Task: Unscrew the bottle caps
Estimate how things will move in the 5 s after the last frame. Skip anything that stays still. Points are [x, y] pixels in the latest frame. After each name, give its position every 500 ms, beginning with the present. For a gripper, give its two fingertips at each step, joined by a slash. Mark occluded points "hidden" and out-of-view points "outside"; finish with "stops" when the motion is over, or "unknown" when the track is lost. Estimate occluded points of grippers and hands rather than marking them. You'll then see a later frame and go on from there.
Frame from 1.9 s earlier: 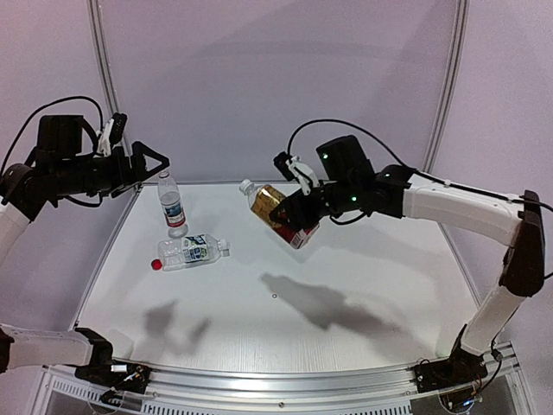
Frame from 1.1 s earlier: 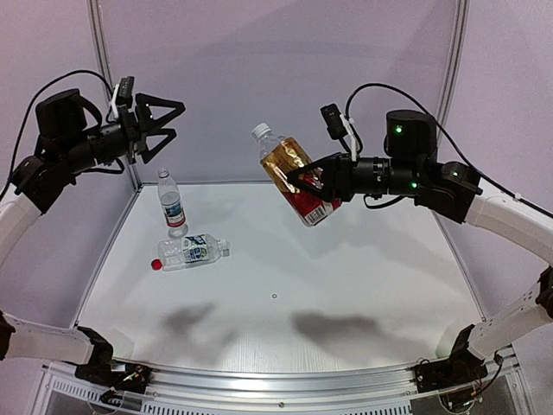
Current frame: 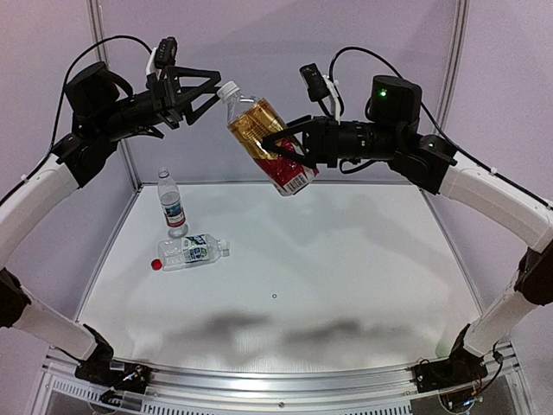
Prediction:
bottle with gold and red label: [269, 142] [262, 144] [258, 145] [254, 152] [252, 156] [251, 156] [251, 148] [251, 141] [248, 142] [250, 164] [260, 171]
white bottle cap: [227, 91] [221, 96] [219, 99] [220, 114] [219, 120] [216, 113] [215, 102] [214, 92] [214, 99] [217, 132] [226, 136]
left gripper: [220, 76]/[219, 93] [221, 77]/[219, 97] [225, 87]/[218, 102] [228, 103]/[218, 118] [222, 102]/[207, 125] [187, 86]/[178, 107] [202, 82]/[193, 102] [220, 79]/[210, 97] [223, 88]/[211, 104] [224, 118]/[211, 134] [204, 95]/[191, 116]
right gripper: [262, 143]/[271, 139] [254, 144]/[264, 142] [251, 144]/[260, 142] [246, 153]/[259, 145] [243, 158]/[257, 149] [242, 156]/[253, 150] [242, 148]/[252, 144] [242, 139]/[252, 138] [238, 142]/[250, 137] [242, 166]/[258, 154] [252, 174]/[267, 162]

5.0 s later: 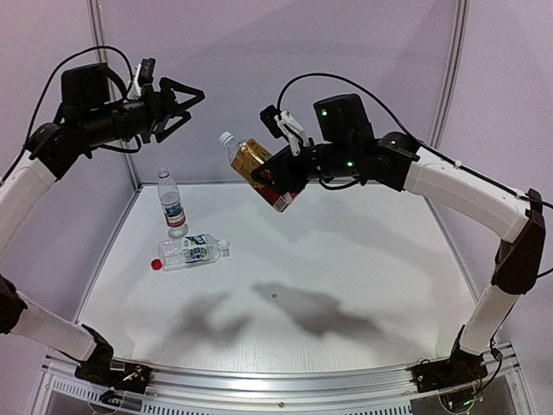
bottle with gold and red label: [260, 173] [264, 143] [262, 143] [260, 146] [242, 157] [241, 163] [252, 180] [262, 179] [261, 181] [261, 180] [245, 183]
white bottle cap: [226, 138] [223, 95] [222, 95] [221, 98] [209, 121] [206, 135] [222, 264] [222, 270] stops
left gripper: [204, 95]/[190, 117] [212, 85]/[207, 99] [227, 81]/[218, 98] [228, 87]/[216, 103] [217, 110]/[204, 126] [209, 108]/[196, 130] [171, 88]/[161, 113] [198, 124]/[183, 143] [229, 122]/[216, 139] [240, 129]/[225, 143] [226, 133]/[212, 145]
right gripper: [251, 176]/[267, 163] [254, 145]/[264, 138] [252, 144]/[264, 138] [250, 147]/[262, 140] [235, 160]/[253, 147] [235, 169]/[253, 154] [245, 185]/[263, 170] [254, 184]/[272, 170] [252, 185]/[269, 170] [252, 183]/[271, 166] [253, 192]/[282, 164]

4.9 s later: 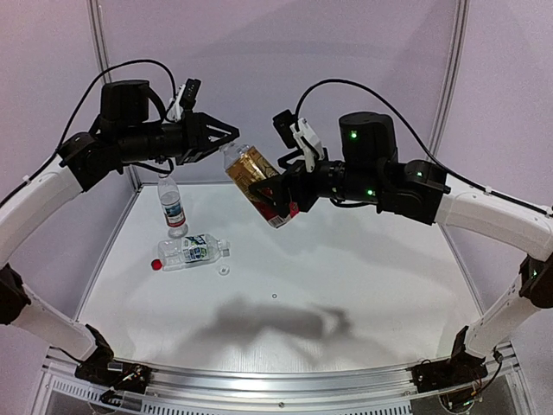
bottle with gold and red label: [258, 184] [189, 179] [136, 196] [119, 215] [131, 231] [135, 235] stops
left gripper: [239, 132]/[225, 144] [172, 138]/[162, 150] [127, 163]/[117, 169] [113, 188]/[103, 191] [125, 204]/[114, 207] [129, 209]/[118, 211] [131, 201]/[120, 193] [119, 198]/[109, 175] [136, 200]/[147, 175] [172, 215]/[190, 203] [194, 237]/[211, 231]
right gripper: [249, 188]/[278, 161] [269, 205]/[299, 178] [271, 208]/[301, 181] [275, 214]/[305, 186] [278, 218]/[308, 189] [278, 218]/[308, 189] [277, 219]/[307, 190] [277, 219]/[306, 192] [272, 226]/[301, 199] [283, 235]/[311, 208] [290, 239]/[318, 213]

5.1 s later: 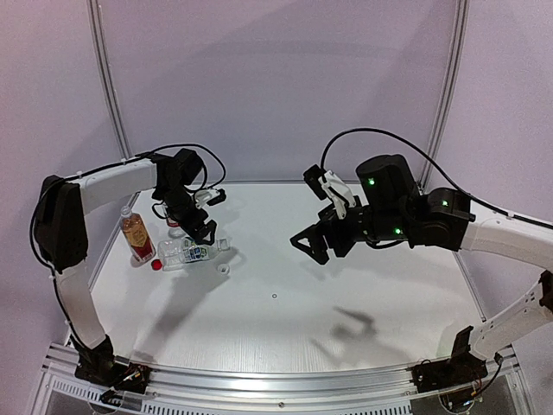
clear bottle with blue and green label: [192, 252] [192, 252] [190, 259] [201, 270] [205, 273] [205, 273] [203, 243] [218, 192] [246, 146] [258, 144] [264, 148]
left gripper: [197, 244]/[213, 237] [194, 244]/[212, 237] [204, 256]/[203, 242] [218, 266]/[210, 251] [222, 268]/[211, 253] [220, 270]/[210, 255] [217, 238]/[209, 225] [226, 183]/[220, 176] [246, 129]/[241, 134] [254, 126]/[248, 132] [260, 132]/[254, 137]
right gripper: [290, 239]/[318, 214] [283, 246]/[309, 218] [281, 250]/[307, 222] [279, 251]/[305, 224] [277, 253]/[302, 227] [277, 253]/[302, 227] [277, 229]/[306, 203] [277, 203]/[302, 182] [275, 189]/[290, 173] [270, 173]/[282, 159] [261, 168]/[272, 158]

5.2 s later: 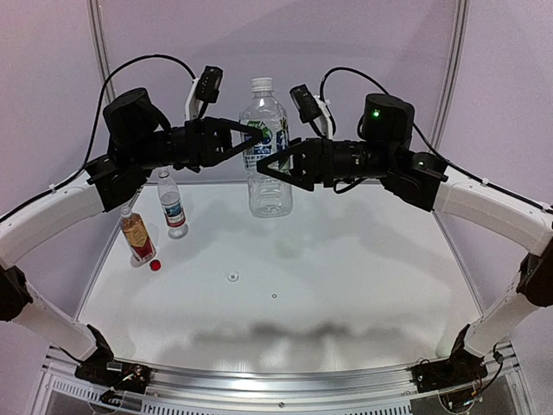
clear bottle with blue and green label: [266, 150] [272, 160] [280, 173] [284, 181] [281, 188] [279, 189] [275, 190] [270, 180] [271, 171] [279, 179] [285, 182]
left gripper: [263, 134]/[257, 139] [255, 135]/[249, 139] [234, 121]/[230, 124] [233, 110]/[228, 113] [260, 118]/[254, 121] [264, 124]/[257, 129] [264, 127]/[257, 133] [261, 121]/[252, 127] [253, 109]/[239, 115] [242, 103]/[223, 107] [256, 109]/[244, 113]
right gripper: [257, 166]/[268, 158] [259, 180]/[270, 173] [268, 194]/[279, 185] [272, 205]/[284, 193] [270, 213]/[283, 199] [268, 213]/[281, 200] [264, 214]/[277, 201] [258, 201]/[276, 189] [258, 191]/[280, 179] [268, 201]/[289, 187] [273, 207]/[289, 193]

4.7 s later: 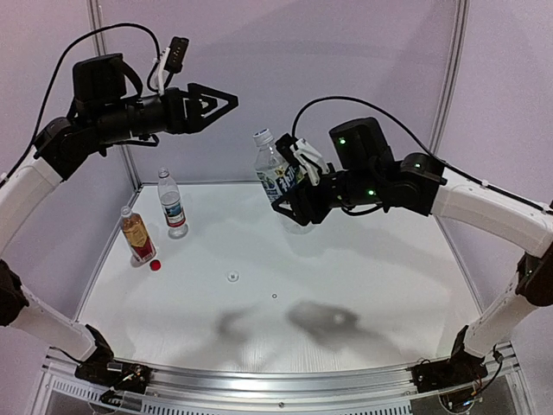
clear bottle with blue and green label: [283, 182] [286, 182] [286, 187] [289, 183] [292, 178] [292, 177] [288, 183] [271, 197] [267, 199] stops
left gripper: [238, 101]/[217, 104] [268, 115]/[263, 119] [284, 123]/[276, 127] [286, 122]/[274, 124] [288, 121]/[272, 121] [266, 119]/[246, 120] [202, 139]/[185, 143] [218, 118]/[214, 121] [246, 126]/[243, 132] [254, 127]/[248, 133] [260, 128]/[252, 134]
right gripper: [271, 205]/[292, 190] [274, 209]/[288, 195] [273, 212]/[288, 199] [276, 205]/[294, 192] [279, 198]/[300, 185] [279, 198]/[302, 183] [275, 205]/[296, 190] [261, 223]/[275, 209] [259, 225]/[271, 212] [258, 225]/[270, 213] [256, 220]/[269, 208]

